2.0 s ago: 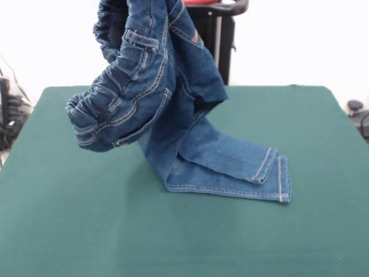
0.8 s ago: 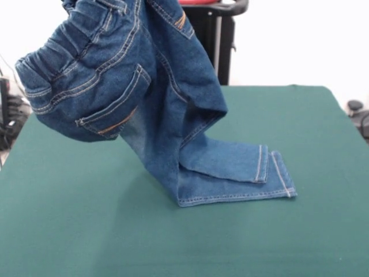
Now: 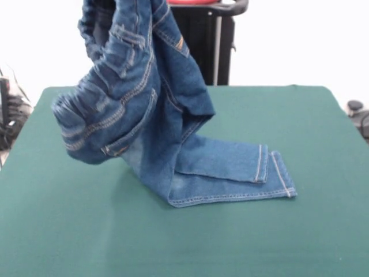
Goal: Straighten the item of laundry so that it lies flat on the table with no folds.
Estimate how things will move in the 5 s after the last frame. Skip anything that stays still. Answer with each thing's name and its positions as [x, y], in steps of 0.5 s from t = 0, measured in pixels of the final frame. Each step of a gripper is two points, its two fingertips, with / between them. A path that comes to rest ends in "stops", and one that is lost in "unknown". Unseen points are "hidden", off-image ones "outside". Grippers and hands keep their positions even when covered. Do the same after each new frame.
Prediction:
blue denim jeans: [158, 112] [164, 120] [160, 123] [149, 123] [138, 121] [133, 120] [130, 121] [140, 145] stops
gripper: outside outside [123, 7]/[123, 7] [83, 17]/[83, 17] [70, 12]/[70, 12] [72, 3]/[72, 3] [59, 15]/[59, 15] [74, 38]/[66, 34] [79, 40]/[69, 35] [88, 53]/[73, 49] [94, 89]/[76, 84]

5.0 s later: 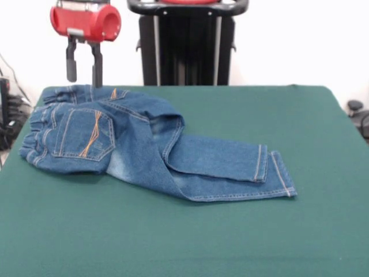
gripper: [94, 87]/[76, 83] [89, 125]/[71, 119] [83, 147]/[67, 141] [86, 161]/[70, 154] [91, 173]/[76, 166] [98, 178]/[83, 171] [97, 177]/[82, 171] [81, 172]/[81, 172] [69, 167]/[69, 167] [70, 168]/[55, 161] [72, 169]/[57, 162]

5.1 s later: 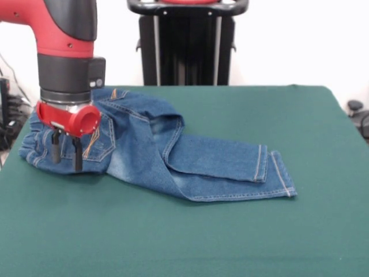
blue denim jeans: [139, 145] [139, 146] [140, 145] [140, 145] [140, 145] [141, 145] [142, 145] [141, 146] [136, 148] [128, 151] [126, 152]
gripper: [74, 172]/[59, 165] [94, 188]/[79, 181] [98, 180]/[83, 173] [90, 156]/[76, 149] [86, 152]/[72, 145] [98, 159]/[85, 152] [99, 162]/[91, 158] [92, 159]/[92, 158] [76, 165]/[75, 165] [52, 178]/[52, 178] [52, 179]/[52, 178]

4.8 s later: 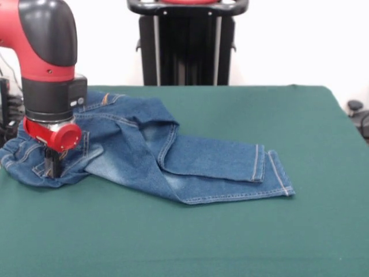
blue denim jeans: [127, 152] [123, 152] [107, 155] [99, 160] stops
gripper: [52, 178]/[52, 178] [43, 178]/[43, 178] outside outside outside outside [31, 145]/[14, 136] [42, 138]/[24, 128] [79, 134]/[59, 123] [122, 140]/[102, 130] [153, 162]/[135, 150]

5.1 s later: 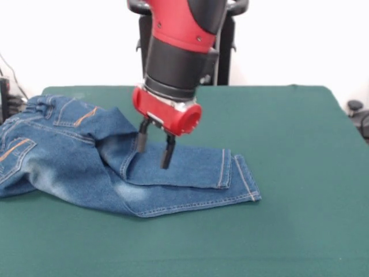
gripper: [158, 166]/[141, 154] [180, 184]/[164, 170] [191, 192]/[176, 177] [208, 196]/[192, 180] [227, 201]/[211, 185] [228, 200]/[213, 184] [225, 193]/[210, 177] [218, 184]/[204, 168] [219, 188]/[205, 173] [236, 197]/[222, 182] [236, 200]/[222, 185]

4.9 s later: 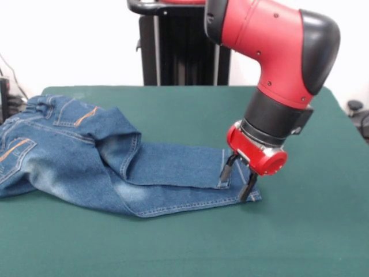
blue denim jeans: [98, 162] [98, 162] [98, 162] [98, 162] [98, 162] [98, 162] [98, 162] [98, 162] [98, 163] [100, 161] [106, 156]
gripper: [238, 200]/[224, 185] [226, 192]/[213, 178] [212, 171]/[212, 171] [212, 171]/[210, 168] [216, 177]/[205, 164] [220, 180]/[208, 167] [228, 186]/[217, 172] [224, 192]/[213, 179] [215, 186]/[215, 186] [216, 183]/[216, 182] [229, 153]/[229, 153]

